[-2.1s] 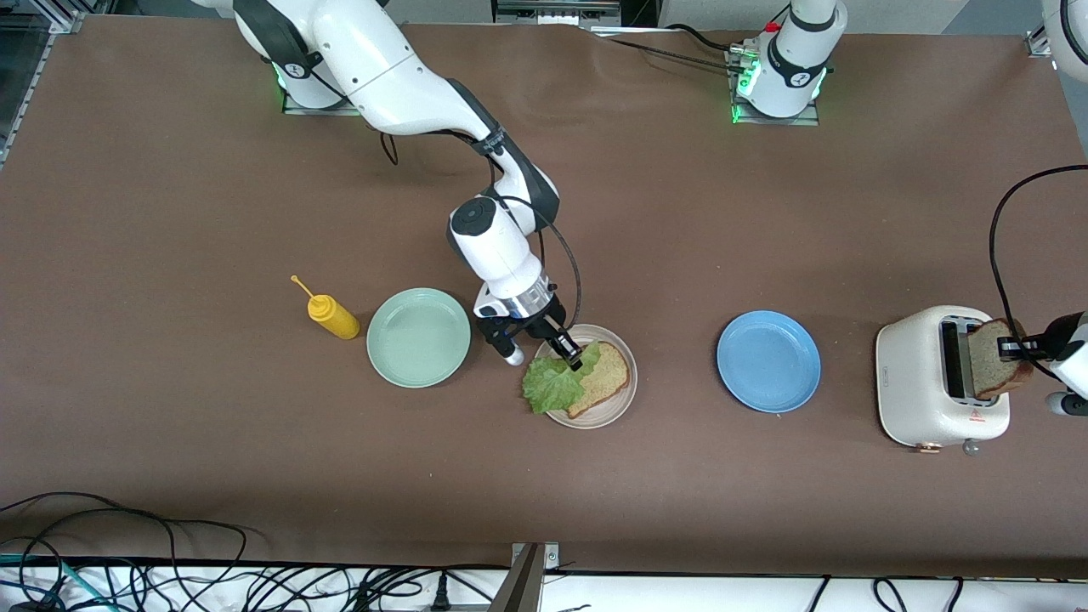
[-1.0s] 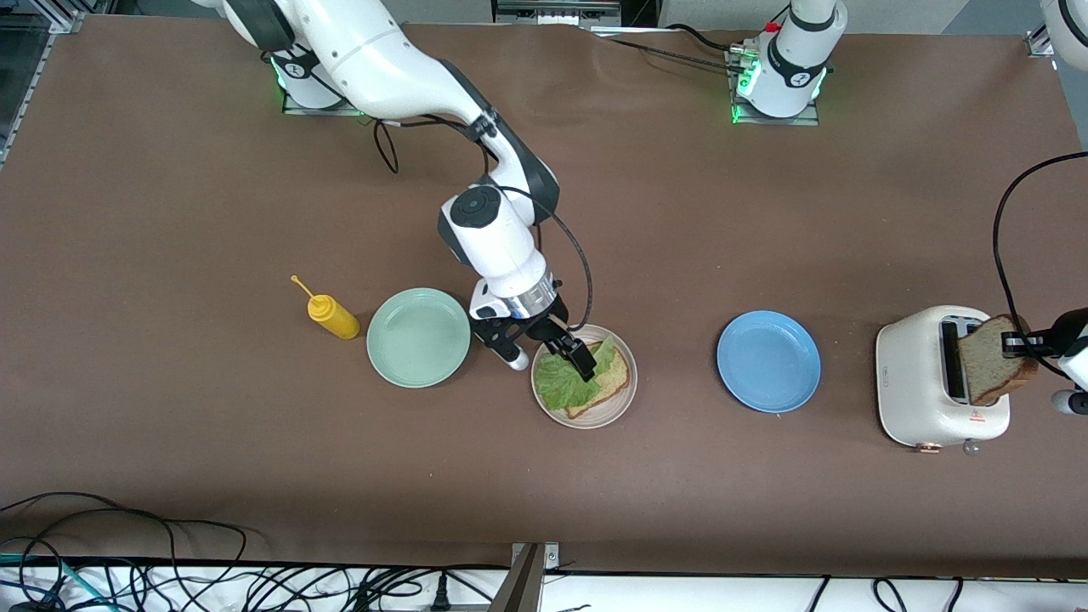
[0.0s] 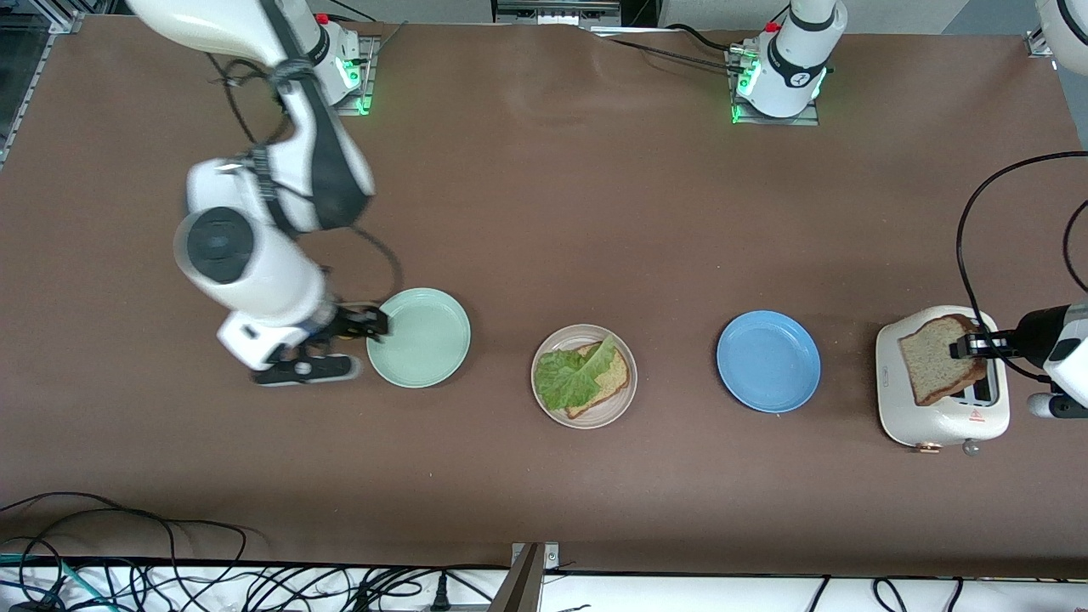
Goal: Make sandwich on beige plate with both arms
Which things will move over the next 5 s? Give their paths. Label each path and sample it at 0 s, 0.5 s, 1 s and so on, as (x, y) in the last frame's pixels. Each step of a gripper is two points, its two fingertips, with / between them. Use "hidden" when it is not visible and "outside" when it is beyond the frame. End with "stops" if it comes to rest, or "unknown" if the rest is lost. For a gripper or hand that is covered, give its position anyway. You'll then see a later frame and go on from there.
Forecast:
yellow mustard bottle: hidden (332, 315) (332, 315) (332, 315) (332, 315) (332, 315) (332, 315) (332, 315) (333, 315) (329, 321) (322, 341)
slice of bread: (942, 359) (913, 360) (884, 356) (853, 344) (822, 332) (817, 330) stops
robot's left gripper: (951, 351)/(956, 351) (927, 352)/(931, 352) (895, 349)/(899, 349) (858, 338)/(861, 338) (833, 325)/(837, 325) (831, 324)/(835, 325) stops
robot's right gripper: (317, 341)/(373, 335) (210, 292)/(261, 271) (195, 276)/(230, 247) (221, 297)/(242, 260) (253, 329)/(270, 287) (284, 346)/(300, 303) (321, 340)/(333, 296) (326, 338)/(337, 294) (343, 337)/(352, 299) (347, 332)/(351, 315) (337, 350)/(339, 342)

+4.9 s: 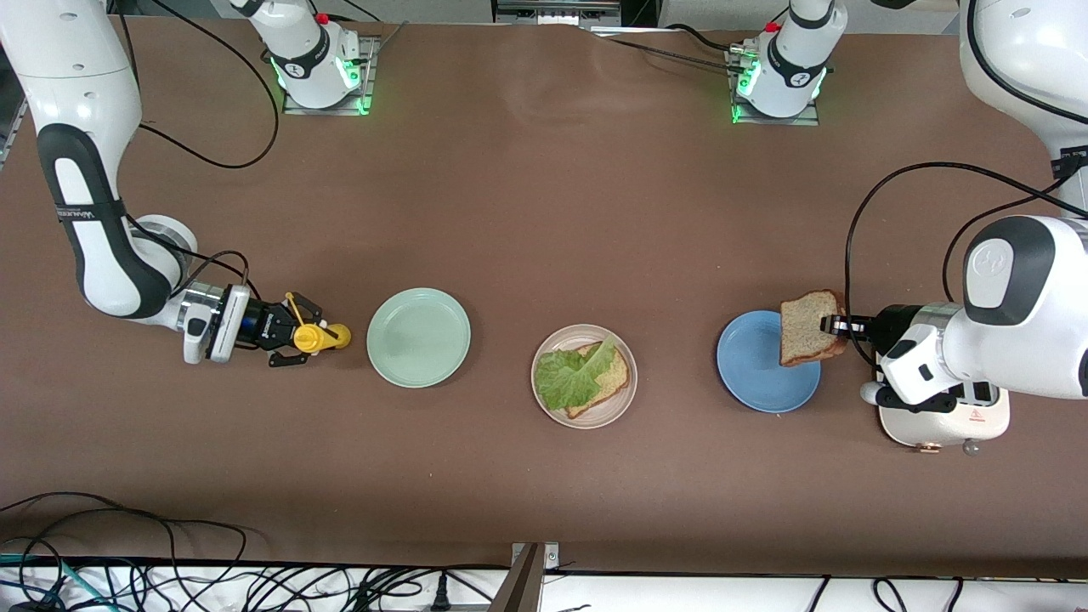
yellow mustard bottle: (320, 337) (335, 356) (388, 368) (402, 365) (435, 364) (454, 361) (476, 355) (476, 356) (451, 362) (416, 369) (380, 376)
slice of bread: (813, 328) (813, 328) (813, 328) (813, 328) (813, 328) (813, 328) (813, 328) (813, 328) (796, 327) (771, 326) (746, 325)
robot's left gripper: (823, 323)/(827, 323) (823, 323)/(827, 323) (823, 323)/(827, 323) (823, 323)/(827, 324) (822, 323)/(826, 324) (822, 323)/(826, 324) (822, 323)/(826, 324) (822, 323)/(826, 324) (822, 323)/(826, 324) (807, 323)/(811, 323) (765, 320)/(769, 320)
robot's right gripper: (336, 348)/(340, 337) (345, 364)/(348, 357) (390, 371)/(393, 366) (417, 382)/(420, 377) (446, 378)/(448, 373) (447, 379)/(447, 374) (475, 371)/(474, 368) (479, 372)/(478, 369) (441, 379)/(443, 374) (411, 386)/(414, 381) (386, 382)/(390, 377)

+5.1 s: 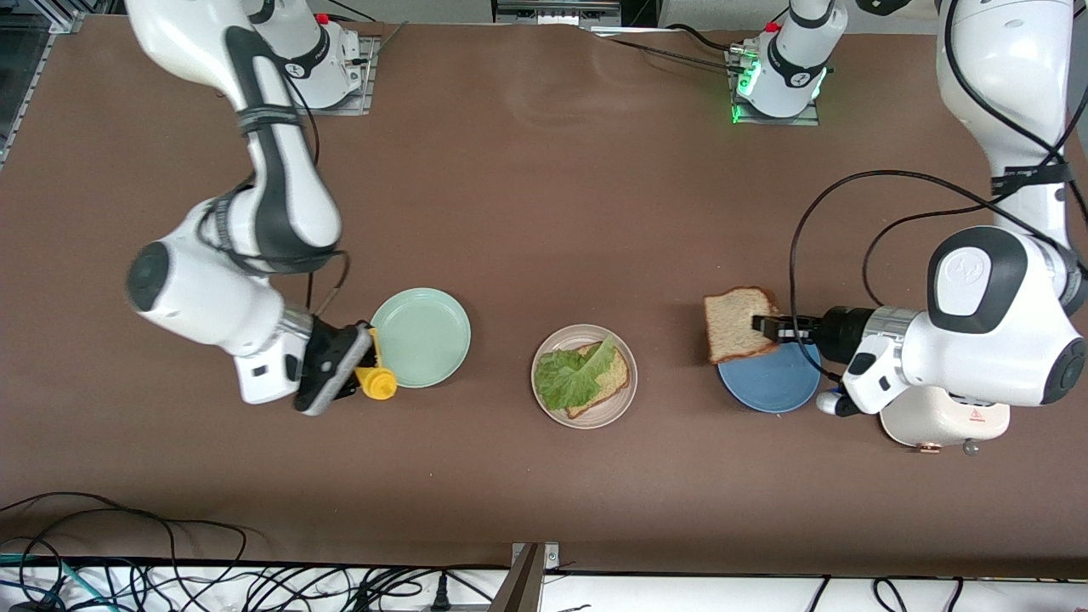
yellow mustard bottle: (374, 377) (331, 357) (321, 330) (320, 321) (332, 321) stops
slice of bread: (741, 325) (677, 344) (619, 362) (595, 372) (579, 377) (573, 379) (582, 375) (588, 375) (594, 378) stops
robot's left gripper: (754, 320)/(758, 320) (689, 333)/(691, 332) (631, 357)/(633, 356) (610, 366)/(612, 364) (593, 370)/(595, 368) (586, 373)/(588, 371) (587, 382)/(605, 367) (599, 386)/(625, 367) (616, 391)/(643, 372) (640, 381)/(673, 366) (688, 367)/(728, 357)
robot's right gripper: (378, 382)/(382, 377) (339, 372)/(342, 366) (341, 335)/(342, 329) (337, 327)/(338, 322) (348, 327)/(349, 322) (341, 340)/(346, 309) (310, 339)/(315, 294) (252, 330)/(259, 284) (208, 316)/(227, 273) (168, 291)/(205, 260) (144, 233)/(197, 219)

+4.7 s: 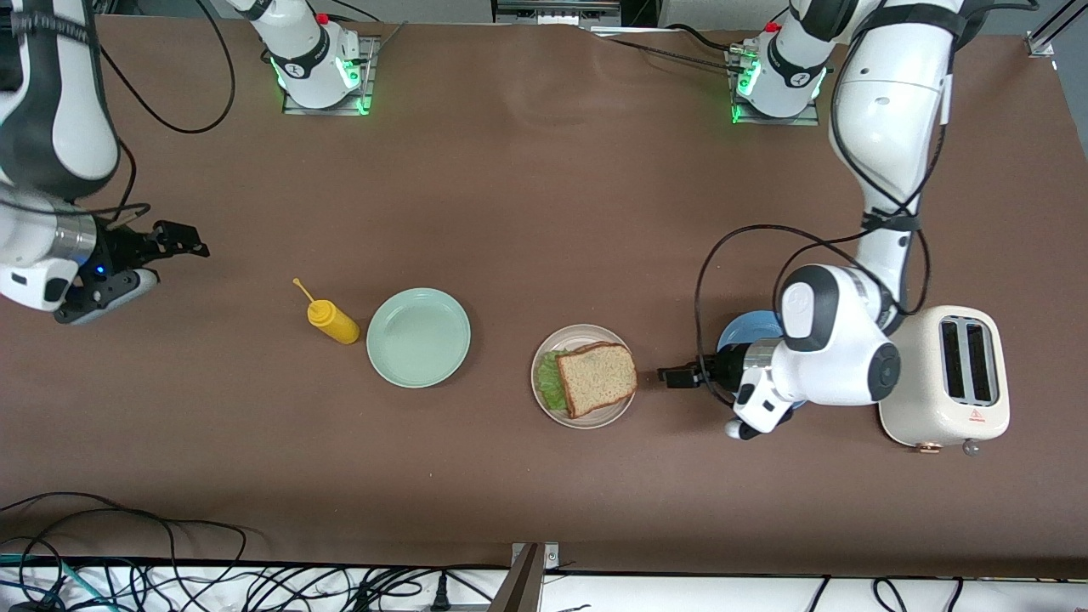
robot's left gripper: (657, 374)/(693, 361) (702, 359)/(745, 352) (741, 345)/(790, 342) (774, 341)/(824, 341) (778, 324)/(828, 324) (774, 303)/(821, 303) (767, 292)/(811, 291) (785, 275)/(832, 275) (819, 247)/(871, 247) (864, 219)/(925, 219) (897, 214)/(964, 214)
robot's right gripper: (158, 277)/(203, 252) (155, 206)/(211, 197) (117, 218)/(178, 221) (101, 235)/(162, 238) (92, 232)/(156, 235) (101, 231)/(166, 232) (102, 223)/(165, 226) (95, 223)/(161, 226) (83, 213)/(151, 216) stops

